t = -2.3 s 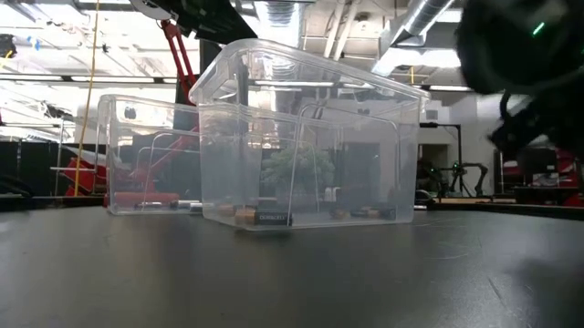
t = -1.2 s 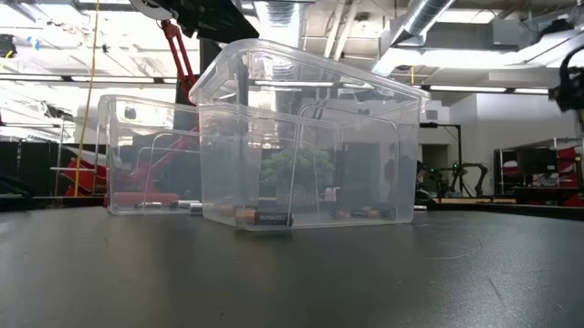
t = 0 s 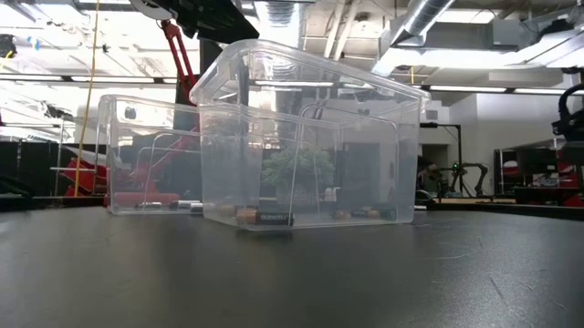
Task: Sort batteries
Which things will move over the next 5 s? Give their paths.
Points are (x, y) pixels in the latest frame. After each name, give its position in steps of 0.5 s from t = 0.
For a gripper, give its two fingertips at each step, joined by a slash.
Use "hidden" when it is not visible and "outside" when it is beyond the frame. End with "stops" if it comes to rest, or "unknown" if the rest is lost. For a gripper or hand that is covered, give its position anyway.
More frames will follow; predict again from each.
black and copper battery: (349, 215) (349, 215) (349, 215) (349, 215) (349, 215) (349, 215) (349, 215) (337, 215) (318, 215) (305, 215) (295, 215)
robot's right gripper: outside outside outside outside outside (530, 159)/(533, 159) (377, 85)/(379, 86) (341, 81)/(350, 92) (351, 92)/(367, 96) (385, 160)/(399, 160) (396, 198)/(404, 194)

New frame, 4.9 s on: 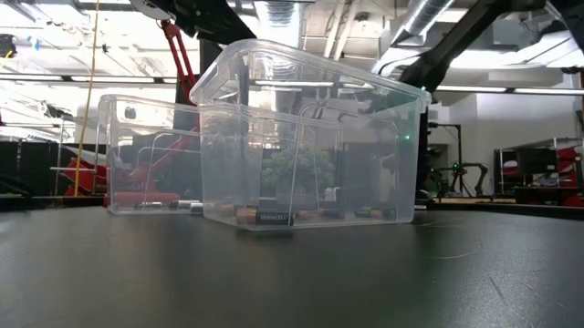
silver and black battery: (416, 208) (416, 208) (416, 208) (416, 208) (416, 208) (413, 203) (409, 194) (400, 176) (360, 128) (283, 93) (229, 111)
robot's left gripper: (250, 45)/(255, 41) (251, 42)/(255, 42) (251, 42)/(255, 42) (251, 42)/(255, 42) (251, 42)/(255, 42) (251, 42)/(255, 42) (251, 42)/(255, 42) (251, 43)/(255, 42) (246, 39)/(252, 40) (230, 21)/(238, 18) (208, 7)/(216, 4)
robot's right gripper: (398, 197)/(407, 193) (405, 200)/(412, 196) (405, 200)/(409, 197) (411, 211)/(412, 207) (412, 220)/(413, 216) (409, 219)/(409, 219) (409, 217)/(409, 217) (405, 186)/(405, 186) (370, 137)/(370, 137) (283, 80)/(283, 80) (231, 98)/(233, 98)

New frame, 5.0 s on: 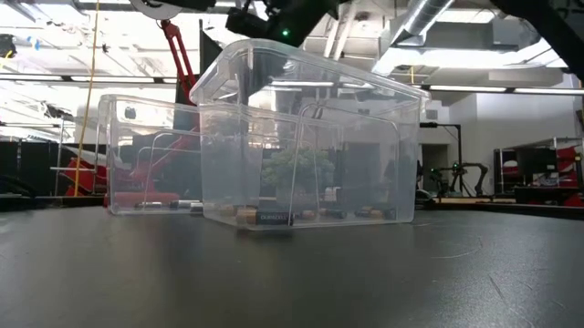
silver and black battery: (229, 111) (242, 202) stops
robot's left gripper: (208, 7)/(216, 4) (208, 9)/(215, 7) (207, 12)/(214, 10) (207, 12)/(214, 9) (207, 12)/(214, 9) (207, 13)/(214, 10) (208, 19)/(216, 17) stops
robot's right gripper: (231, 98)/(233, 98) (256, 78)/(262, 80) (340, 104)/(345, 106) (389, 163)/(392, 163) (401, 201)/(405, 200) (403, 208)/(407, 205) (406, 218)/(407, 217) (405, 206)/(407, 205) (373, 201)/(380, 201) (370, 216)/(379, 216) (381, 220)/(385, 219)

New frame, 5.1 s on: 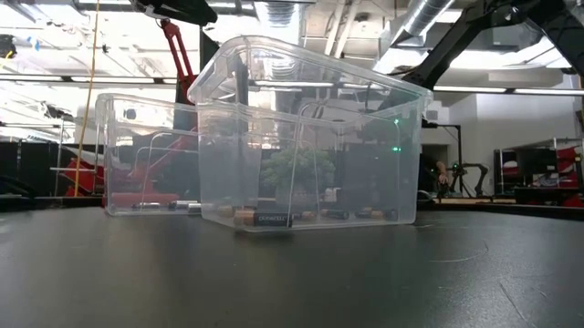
clear plastic bin: (308, 138) (308, 138) (308, 138) (308, 138) (308, 138) (308, 138) (308, 138) (308, 138) (308, 138) (310, 136) (325, 129)
black and copper battery: (263, 219) (263, 219) (263, 219) (263, 219) (263, 219) (263, 219) (263, 219) (263, 219) (263, 219) (273, 219) (322, 223)
black and copper battery: (237, 211) (237, 211) (237, 211) (237, 211) (237, 211) (237, 211) (237, 211) (237, 211) (237, 211) (242, 212) (265, 214)
black and copper battery: (298, 215) (298, 215) (298, 215) (298, 215) (298, 215) (298, 215) (298, 215) (298, 215) (298, 215) (302, 216) (318, 220)
silver and black battery: (242, 202) (242, 202) (242, 202) (242, 202) (242, 202) (242, 202) (242, 202) (243, 203) (244, 203) (246, 204) (254, 206)
robot's left gripper: (208, 21)/(217, 18) (208, 24)/(218, 21) (208, 26)/(217, 23) (207, 28)/(216, 25) (204, 34)/(213, 31) (184, 69)/(195, 68) (165, 86)/(175, 89) (162, 102)/(162, 102) (153, 132)/(153, 132) (155, 140)/(155, 140) (155, 142)/(155, 142)
robot's right gripper: (382, 220)/(385, 220) (383, 220)/(383, 220) (382, 201)/(383, 201) (369, 145)/(369, 145) (347, 69)/(346, 70) (335, 65)/(325, 76) (343, 35)/(330, 46) (343, 35)/(335, 42) (343, 33)/(335, 40) (344, 32)/(335, 39) (365, 51)/(355, 57)

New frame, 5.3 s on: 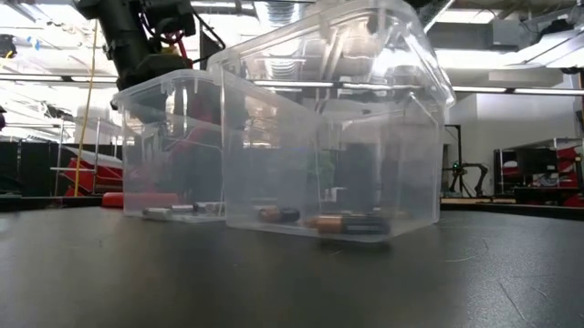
clear plastic bin: (333, 125) (366, 117) (408, 115) (433, 118) (434, 117) (437, 120) (438, 120) (438, 120) (438, 120) (432, 125) (427, 128)
clear plastic bin: (222, 149) (221, 144) (219, 138) (221, 138) stops
black and copper battery: (352, 225) (417, 228) (468, 231) (491, 230) (474, 224) (487, 225) (492, 226) (492, 226) (492, 226) (483, 224) (476, 223)
black and copper battery: (278, 215) (330, 219) (391, 221) (427, 224) (450, 219) (480, 222) (485, 223) (485, 223) (485, 223) (477, 222) (471, 220)
black and copper battery: (328, 222) (379, 224) (418, 225) (449, 225) (408, 214) (404, 214) (406, 215) (406, 215) (406, 215) (402, 215) (399, 214)
black and copper battery: (385, 215) (401, 215) (408, 216) (404, 217) (383, 209) (389, 210) (392, 210) (392, 210) (392, 210) (388, 210) (385, 210)
silver and black battery: (159, 212) (169, 215) (177, 217) (197, 219) (226, 216) (221, 219) stops
silver and black battery: (183, 209) (188, 210) (187, 210) (203, 210) (194, 212) (176, 214) stops
silver and black battery: (259, 208) (269, 210) (276, 211) (265, 211) (247, 211) (235, 212) stops
robot's left gripper: (165, 136)/(165, 136) (159, 129)/(159, 129) (152, 121)/(152, 121) (148, 143)/(148, 143) (139, 145)/(139, 145) (132, 145)/(132, 145) (130, 122)/(130, 122) (132, 115)/(132, 115) stops
robot's right gripper: (379, 24)/(368, 32) (474, 42)/(461, 55) (520, 145)/(514, 150) (470, 156)/(469, 159) (468, 164)/(468, 165) (501, 143)/(500, 145) (548, 85)/(541, 92) outside outside (564, 54)/(549, 65) (570, 59)/(556, 68)

